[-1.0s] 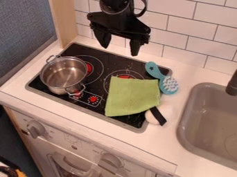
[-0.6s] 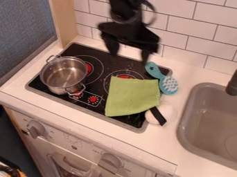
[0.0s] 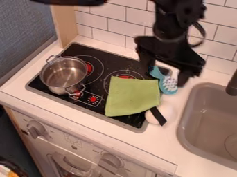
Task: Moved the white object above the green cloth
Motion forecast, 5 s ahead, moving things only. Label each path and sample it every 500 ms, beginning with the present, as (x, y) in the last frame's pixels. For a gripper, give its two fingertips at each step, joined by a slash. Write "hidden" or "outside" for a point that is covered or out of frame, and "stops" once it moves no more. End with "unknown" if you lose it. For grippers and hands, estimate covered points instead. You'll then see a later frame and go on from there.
white oval toy with black band: (159, 114) (159, 114) (159, 114) (160, 112) (164, 105) (164, 103) (169, 101) (177, 95) (177, 76) (147, 55) (125, 46)
black robot gripper: (147, 75)/(180, 86) (149, 110)/(181, 125) (146, 127)/(177, 142) (145, 122)/(175, 135) (144, 112)/(171, 124) (148, 111)/(167, 120) (154, 112)/(170, 118) (164, 107)/(179, 114) (165, 87)/(182, 94) (135, 65)/(150, 70) (116, 57)/(129, 60)

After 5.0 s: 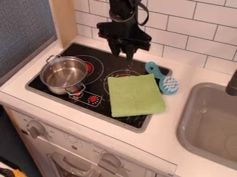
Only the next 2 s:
white oval toy with black band: (125, 46) (120, 55) (119, 63) (123, 63) (124, 64)
black robot gripper: (116, 57)/(129, 60) (109, 64)/(122, 67) (107, 72)/(121, 75) (103, 66)/(125, 73) (104, 50)/(130, 57)

